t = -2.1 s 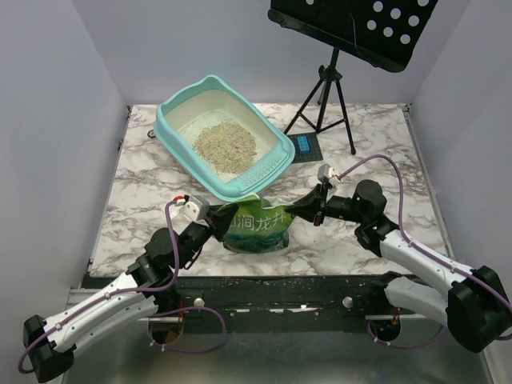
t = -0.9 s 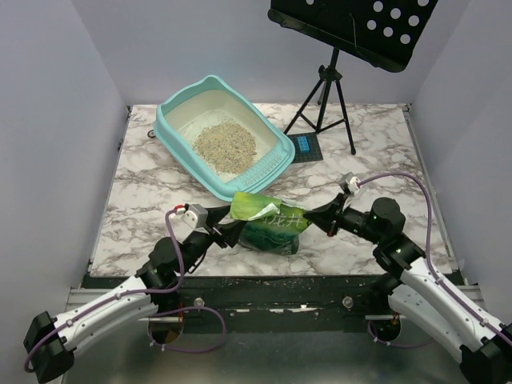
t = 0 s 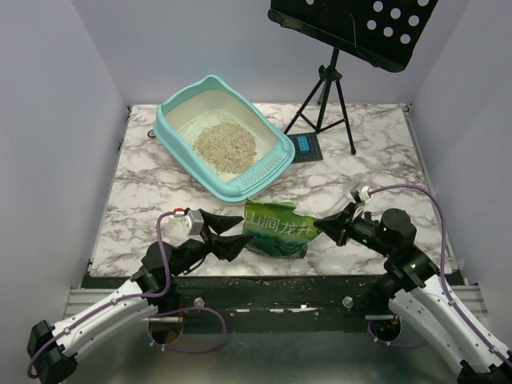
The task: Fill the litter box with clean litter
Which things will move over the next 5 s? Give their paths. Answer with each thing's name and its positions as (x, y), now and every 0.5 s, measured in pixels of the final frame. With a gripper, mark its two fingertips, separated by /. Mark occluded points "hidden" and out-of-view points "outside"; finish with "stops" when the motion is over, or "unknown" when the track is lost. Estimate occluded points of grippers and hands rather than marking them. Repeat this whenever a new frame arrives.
green litter bag: (278, 230) (281, 218) (282, 216) (281, 217) (280, 218) (275, 217) (265, 215) (260, 212) stops
robot's left gripper: (244, 218)/(254, 234) (255, 205)/(266, 222) (252, 187)/(264, 203) (260, 185)/(268, 201) (271, 200)/(272, 208) (271, 205)/(271, 205) (246, 196)/(246, 196) (239, 195)/(239, 195) stops
robot's right gripper: (316, 220)/(316, 220) (316, 222)/(316, 222) (316, 225)/(316, 225) (315, 226)/(315, 226) (314, 228)/(314, 228) (312, 224)/(312, 224) (299, 199)/(299, 199) (293, 207)/(298, 194) (293, 198)/(298, 185) (286, 202)/(287, 191) (283, 194)/(283, 194)

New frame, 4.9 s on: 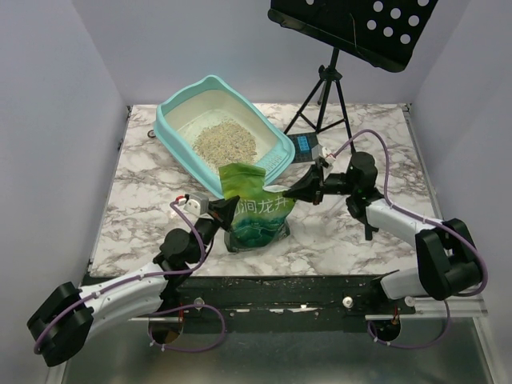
green litter bag: (255, 210) (259, 225) (262, 239) (258, 259) (259, 264) (259, 269) (260, 269) (260, 269) (259, 267) (257, 263) (258, 267)
robot's left gripper: (238, 194)/(238, 194) (238, 203)/(238, 203) (244, 227)/(244, 227) (238, 258)/(238, 258) (243, 268)/(243, 268) (241, 274)/(241, 274) (241, 274)/(241, 274) (242, 274)/(242, 274) (243, 270)/(244, 266) (246, 259)/(247, 257) (246, 263)/(246, 263)
robot's right gripper: (283, 194)/(283, 194) (291, 209)/(291, 209) (296, 227)/(296, 227) (302, 247)/(302, 247) (304, 256)/(304, 256) (305, 263)/(305, 263) (302, 234)/(305, 230) (284, 258)/(284, 245) (284, 263)/(283, 250) (283, 264)/(283, 251) (282, 269)/(280, 255)

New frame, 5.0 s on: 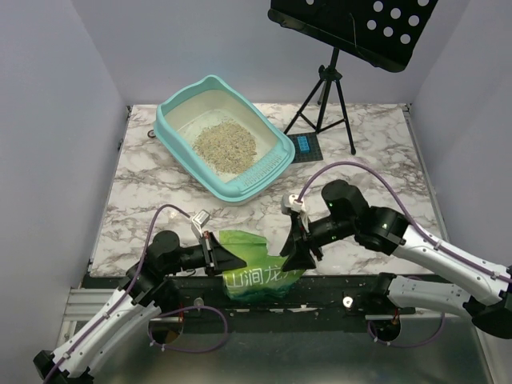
green litter bag: (258, 267) (260, 269) (261, 272) (260, 275) (261, 277) (261, 275) (264, 274) (266, 273) (268, 273) (270, 273) (271, 266)
robot's left gripper: (246, 263)/(246, 263) (245, 265)/(245, 265) (245, 269)/(245, 269) (244, 271)/(244, 271) (242, 276)/(243, 270) (222, 235)/(230, 236) (240, 239)/(247, 249) (251, 245)/(257, 264) (254, 256)/(257, 276) (260, 262)/(261, 267) (262, 254)/(262, 254)
robot's right gripper: (282, 269)/(280, 255) (270, 275)/(264, 257) (266, 280)/(260, 262) (268, 286)/(262, 269) (265, 281)/(265, 281) (268, 272)/(268, 272) (270, 265)/(270, 265) (271, 266)/(271, 266) (273, 259)/(273, 259) (276, 260)/(276, 260) (278, 251)/(278, 251)

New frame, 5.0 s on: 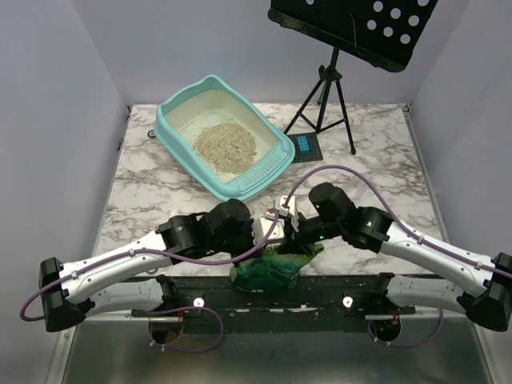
green litter bag: (271, 266) (267, 234) (266, 233) (265, 233) (264, 233) (265, 232) (269, 232) (272, 231) (269, 230) (266, 228) (262, 228)
robot's left gripper: (262, 254)/(262, 254) (255, 227)/(255, 227) (255, 224)/(255, 224) (255, 225)/(255, 225) (255, 225)/(255, 225) (263, 214)/(269, 229) (261, 216)/(267, 230) (265, 223)/(265, 223) (263, 222)/(263, 222) (256, 220)/(256, 220) (251, 223)/(251, 223)
robot's right gripper: (278, 251)/(278, 251) (269, 227)/(269, 227) (277, 220)/(280, 205) (287, 231)/(288, 215) (287, 228)/(288, 220) (287, 223)/(287, 223) (294, 222)/(294, 222) (297, 220)/(301, 208) (358, 179)/(378, 179) (374, 204)/(387, 211) (371, 215)/(382, 223)

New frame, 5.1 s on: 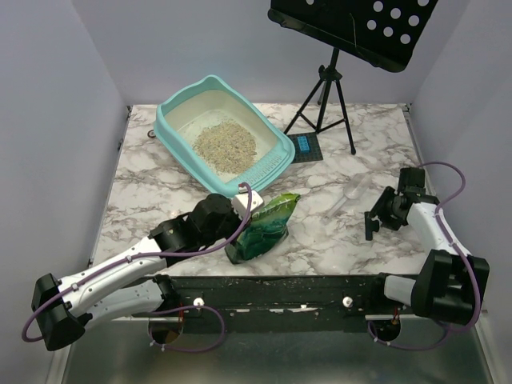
black bag clip: (370, 226) (370, 226) (365, 221) (374, 208) (364, 178) (322, 178) (299, 184) (284, 191) (279, 196) (278, 203) (277, 205)
robot's left gripper: (250, 223)/(250, 223) (250, 223)/(250, 223) (250, 223)/(250, 223) (250, 218)/(254, 222) (257, 192)/(269, 207) (279, 185)/(287, 194) (279, 173)/(281, 180) (277, 171)/(278, 178) (275, 174)/(275, 174) (274, 182)/(274, 182) (274, 184)/(274, 184)
robot's right gripper: (371, 216)/(383, 224) (374, 220)/(385, 228) (371, 220)/(371, 220) (377, 209)/(377, 209) (364, 169)/(364, 169) (330, 173)/(330, 173) (307, 177)/(307, 177) (289, 185)/(289, 185) (284, 189)/(286, 186) (291, 196)/(297, 181) (284, 205)/(286, 191)

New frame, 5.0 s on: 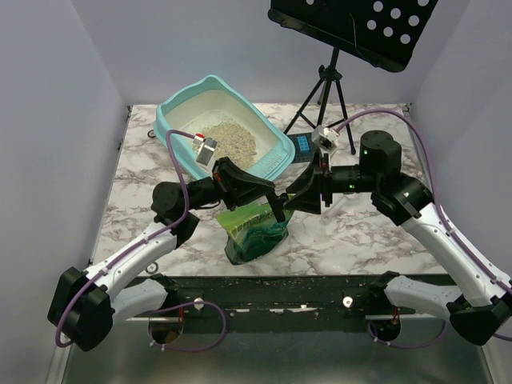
black bag clip: (277, 205) (276, 201) (286, 182) (291, 177) (286, 192) (286, 195) (281, 198) (278, 202) (276, 206) stops
robot's left gripper: (274, 184)/(274, 184) (274, 178)/(274, 191) (251, 176)/(261, 190) (248, 206)/(256, 216) (246, 218)/(253, 228) (239, 216)/(247, 224) (238, 215)/(246, 224) (237, 215)/(246, 223) (236, 215)/(245, 223) (234, 214)/(243, 222) (234, 210)/(246, 221)
robot's right gripper: (284, 205)/(286, 191) (281, 198)/(281, 198) (293, 181)/(293, 181) (298, 176)/(298, 176) (291, 190)/(291, 190) (292, 196)/(292, 196) (282, 195)/(282, 195) (284, 201)/(284, 201) (281, 206)/(281, 206) (285, 219)/(278, 198) (290, 212)/(291, 180)

